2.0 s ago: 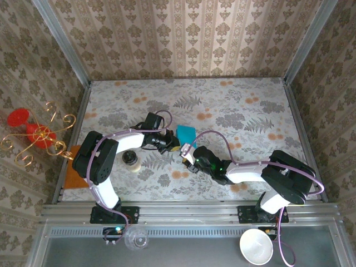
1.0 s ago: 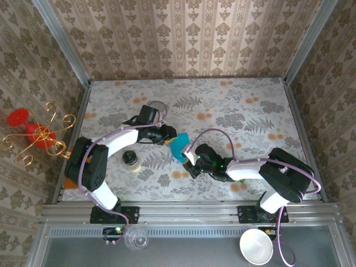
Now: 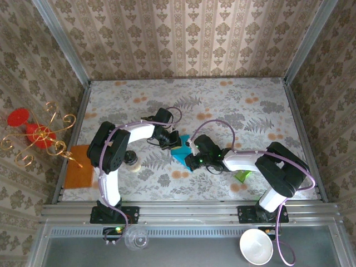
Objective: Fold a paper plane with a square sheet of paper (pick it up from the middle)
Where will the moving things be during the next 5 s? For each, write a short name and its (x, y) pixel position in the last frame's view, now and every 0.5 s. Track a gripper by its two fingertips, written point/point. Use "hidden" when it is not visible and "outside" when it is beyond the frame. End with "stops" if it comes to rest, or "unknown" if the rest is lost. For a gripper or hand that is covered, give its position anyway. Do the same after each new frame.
robot's left gripper: (180, 147)/(181, 147) (180, 147)/(181, 147) (179, 144)/(181, 144) (178, 145)/(179, 145) (178, 144)/(179, 144) (171, 141)/(174, 140) (179, 152)/(180, 152) (179, 157)/(180, 156) (181, 155)/(182, 155) (180, 157)/(181, 157) (179, 158)/(180, 158)

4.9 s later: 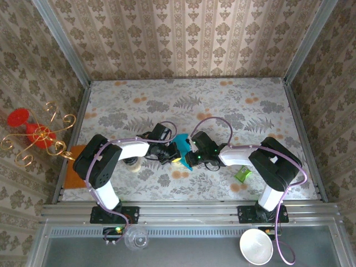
robot's left gripper: (179, 158)/(180, 158) (179, 157)/(179, 157) (178, 157)/(179, 157) (178, 157)/(179, 157) (179, 156)/(180, 155) (178, 156)/(179, 156) (178, 157)/(179, 156) (178, 156)/(179, 155) (180, 156)/(180, 155) (182, 157)/(183, 157) (171, 150)/(172, 149)
robot's right gripper: (188, 158)/(188, 157) (192, 152)/(198, 151) (188, 158)/(190, 158) (184, 160)/(185, 160) (184, 162)/(185, 162) (184, 162)/(185, 162) (193, 171)/(194, 171) (187, 158)/(188, 158) (188, 162)/(188, 162) stops

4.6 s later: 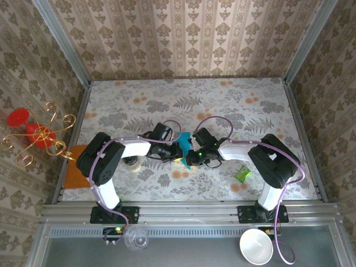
robot's left gripper: (182, 157)/(182, 157) (168, 148)/(169, 148) (163, 140)/(167, 138) (169, 152)/(175, 147) (173, 151)/(178, 147) (175, 150)/(179, 147) (177, 150)/(180, 148) (177, 150)/(179, 148) (178, 148)/(178, 148) (178, 142)/(178, 141) (178, 141)/(178, 141)
robot's right gripper: (189, 162)/(189, 162) (189, 161)/(189, 161) (187, 156)/(191, 156) (186, 153)/(190, 154) (187, 152)/(192, 153) (189, 153)/(192, 154) (190, 154)/(193, 155) (190, 154)/(193, 155) (191, 154)/(194, 154) (191, 154)/(197, 152) (185, 157)/(191, 153)

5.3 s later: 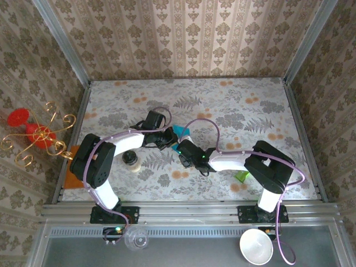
blue sheet of paper: (181, 142) (181, 142) (180, 143) (176, 145) stops
robot's left gripper: (178, 141)/(178, 141) (178, 141)/(178, 141) (178, 141)/(178, 141) (170, 139)/(172, 137) (158, 141)/(161, 138) (170, 147)/(174, 144) (173, 148)/(178, 145) stops
robot's right gripper: (184, 155)/(191, 152) (184, 153)/(190, 150) (185, 152)/(189, 150) (185, 153)/(187, 151) (182, 154)/(184, 153) (181, 155)/(183, 154) (182, 154)/(183, 154) (182, 154)/(183, 154) (181, 154)/(183, 154) (182, 154)/(186, 155) (184, 155)/(186, 156)

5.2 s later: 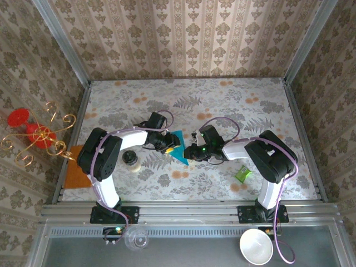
robot's left gripper: (173, 150)/(179, 146) (173, 150)/(180, 146) (173, 150)/(180, 146) (173, 149)/(180, 145) (175, 141)/(179, 139) (181, 143)/(183, 142) stops

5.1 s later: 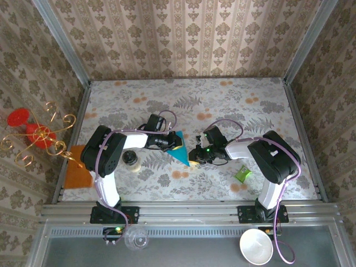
robot's left gripper: (182, 145)/(183, 145) (182, 146)/(183, 145) (182, 146)/(183, 145) (182, 146)/(183, 145) (182, 147)/(183, 146) (182, 147)/(183, 147) (182, 148)/(183, 147) (182, 148)/(183, 147) (183, 145)/(184, 144) (182, 151)/(183, 151) (170, 140)/(171, 140)

